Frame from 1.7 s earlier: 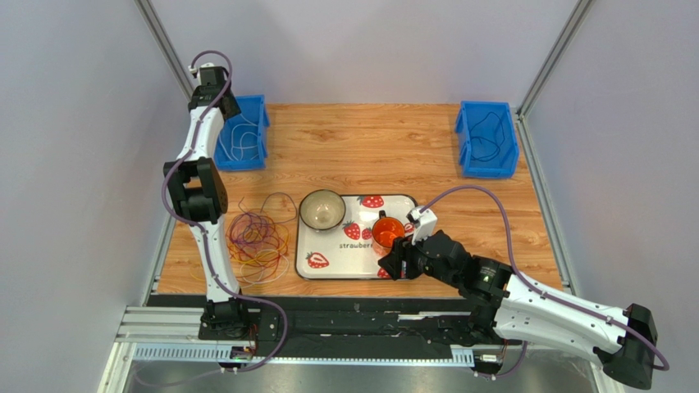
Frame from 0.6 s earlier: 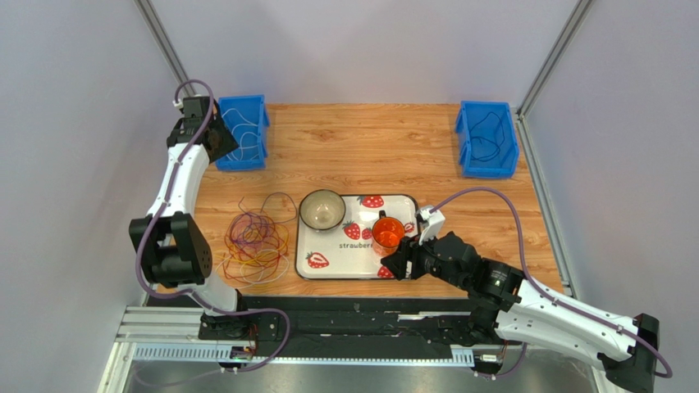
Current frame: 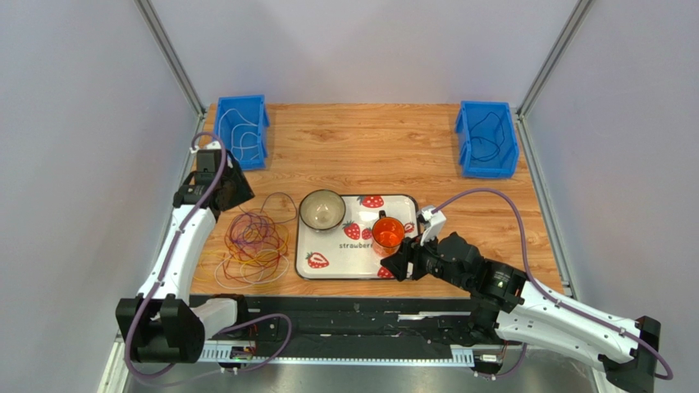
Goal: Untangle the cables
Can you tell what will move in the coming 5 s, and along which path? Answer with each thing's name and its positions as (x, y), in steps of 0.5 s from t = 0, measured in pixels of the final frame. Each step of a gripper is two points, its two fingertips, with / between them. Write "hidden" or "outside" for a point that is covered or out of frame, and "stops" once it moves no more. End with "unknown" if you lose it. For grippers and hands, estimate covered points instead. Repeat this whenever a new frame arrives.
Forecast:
dark blue cable: (266, 216) (266, 216) (266, 216) (266, 216) (266, 216) (265, 212) (261, 204) (263, 202) (268, 201) stops
robot's left gripper: (238, 199)/(251, 193) (255, 225)/(265, 221) (260, 233)/(270, 229) (263, 231)/(268, 229) (267, 232)/(267, 232) (264, 200)/(264, 200) (249, 162)/(249, 162) (252, 156)/(252, 156) (265, 157)/(265, 157) stops
robot's right gripper: (381, 263)/(396, 256) (380, 265)/(395, 257) (380, 266)/(394, 258) (380, 266)/(394, 258) (380, 266)/(394, 258) (380, 266)/(394, 258) (380, 266)/(394, 258) (377, 266)/(391, 257) (319, 227)/(333, 213) (278, 209)/(290, 194) (269, 193)/(278, 183)

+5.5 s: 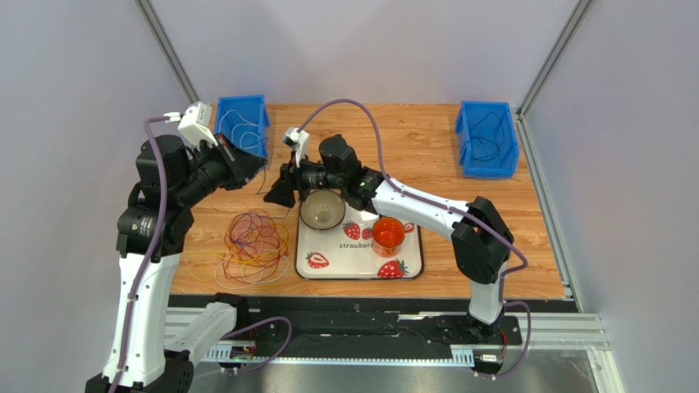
dark blue cable: (270, 201) (268, 200) (266, 191) (284, 168) (306, 157) (326, 144) (380, 118) (450, 92) (476, 107) (488, 116) (488, 123)
robot's left gripper: (265, 159)/(265, 159) (266, 159)/(266, 159) (255, 164)/(255, 164) (248, 184)/(248, 184) (281, 188)/(287, 183) (260, 192)/(274, 187) (238, 217)/(255, 215) (239, 223)/(255, 221) (226, 221)/(243, 217) stops
robot's right gripper: (264, 199)/(271, 189) (264, 194)/(264, 194) (264, 179)/(264, 179) (302, 124)/(302, 124) (324, 114)/(324, 114) (345, 95)/(345, 95) (404, 73)/(404, 73) (479, 63)/(479, 63) (508, 72)/(508, 72) (522, 82)/(522, 82) (517, 90)/(517, 90)

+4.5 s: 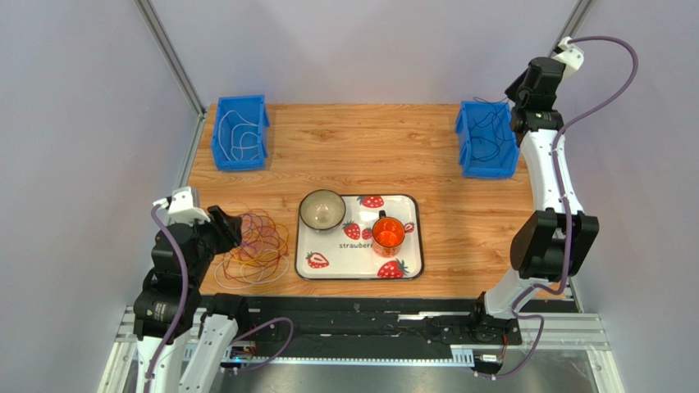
dark blue cable: (489, 116) (488, 124) (488, 125) (487, 130) stops
robot's left gripper: (223, 221)/(239, 217) (222, 221)/(238, 216) (222, 221)/(238, 216) (222, 221)/(238, 217) (221, 221)/(237, 216) (233, 219)/(246, 214) (244, 213)/(255, 207) (248, 218)/(255, 209) stops
robot's right gripper: (522, 82)/(522, 82) (516, 91)/(516, 91) (516, 92)/(517, 94) (513, 89)/(520, 95) (507, 85)/(514, 92) (475, 100)/(483, 105) (425, 145)/(434, 149) (406, 179)/(414, 181) (407, 186)/(415, 187) stops

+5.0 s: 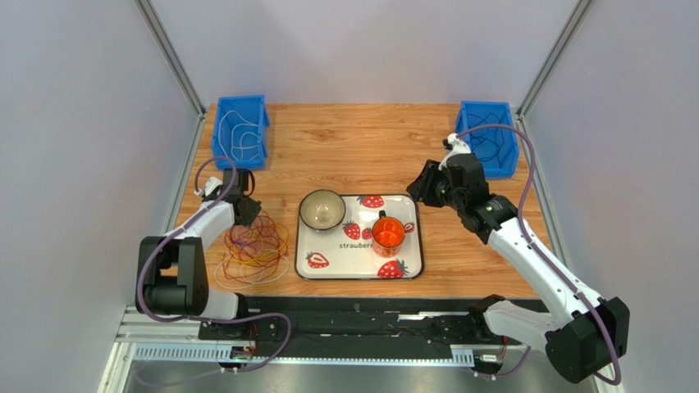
dark blue cable: (251, 232) (251, 232) (251, 232) (251, 232) (251, 230) (251, 229) (248, 219) (248, 201) (255, 189) (259, 192) (263, 195)
robot's left gripper: (252, 216)/(254, 213) (253, 215)/(253, 215) (253, 219)/(254, 217) (253, 218)/(255, 215) (255, 215)/(257, 213) (256, 213)/(256, 213) (246, 187)/(246, 187) (246, 163)/(246, 163) (248, 146)/(248, 146) (253, 150)/(253, 150) (257, 155)/(257, 155)
robot's right gripper: (408, 189)/(416, 190) (408, 189)/(416, 191) (408, 190)/(416, 191) (408, 192)/(416, 193) (408, 192)/(416, 193) (408, 192)/(416, 193) (405, 193)/(413, 194) (380, 196)/(388, 196) (342, 203)/(348, 200) (287, 189)/(294, 186) (261, 191)/(268, 189)

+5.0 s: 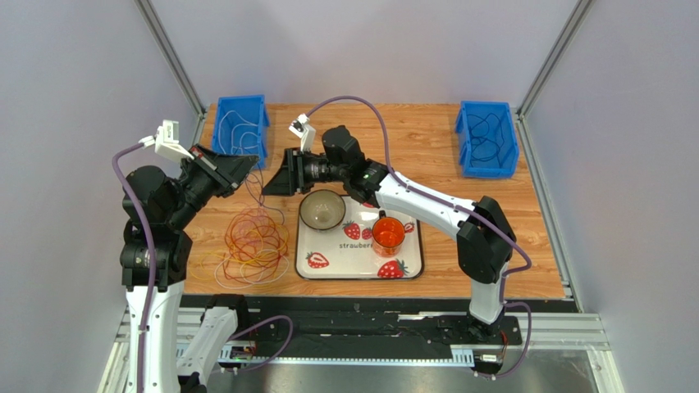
dark blue cable: (263, 195) (261, 195) (256, 193) (239, 176) (234, 175) (238, 182) (244, 187) (270, 185) (283, 167) (293, 185) (290, 180)
robot's left gripper: (257, 155)/(257, 155) (260, 157)/(260, 157) (262, 159)/(262, 159) (254, 150)/(254, 150) (239, 137)/(239, 137) (232, 140)/(232, 140) (239, 145)/(239, 145) (263, 138)/(263, 138) (282, 135)/(282, 135) (283, 140)/(283, 140) (283, 141)/(283, 141)
robot's right gripper: (263, 192)/(270, 190) (247, 196)/(253, 193) (238, 199)/(245, 197) (234, 211)/(242, 210) (233, 212)/(255, 206) (263, 198)/(290, 186) (300, 163)/(327, 154) (296, 177)/(313, 164) (297, 189)/(303, 178) (294, 180)/(296, 169) (286, 185)/(284, 180)

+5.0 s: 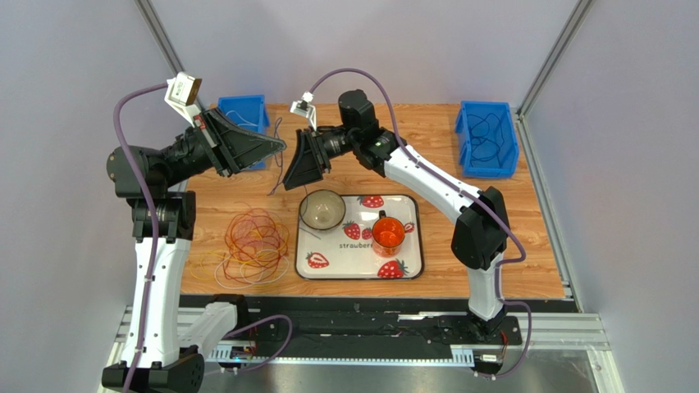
dark blue cable: (289, 180) (285, 184) (294, 189) (292, 185) (290, 182) (313, 172) (375, 126) (414, 112) (452, 100) (483, 105) (487, 116)
robot's left gripper: (283, 141)/(283, 141) (283, 145)/(283, 145) (284, 145)/(284, 145) (283, 144)/(283, 144) (283, 146)/(283, 146) (278, 157)/(285, 163) (257, 174)/(278, 176) (241, 208)/(266, 207) (240, 223)/(264, 222) (228, 221)/(253, 215) (228, 220)/(253, 214)
robot's right gripper: (285, 185)/(284, 180) (285, 183)/(285, 183) (287, 191)/(284, 189) (284, 198)/(279, 195) (279, 195)/(279, 195) (303, 159)/(303, 159) (369, 97)/(369, 97) (427, 78)/(427, 78) (475, 64)/(475, 64) (508, 67)/(508, 67) (515, 72)/(515, 72)

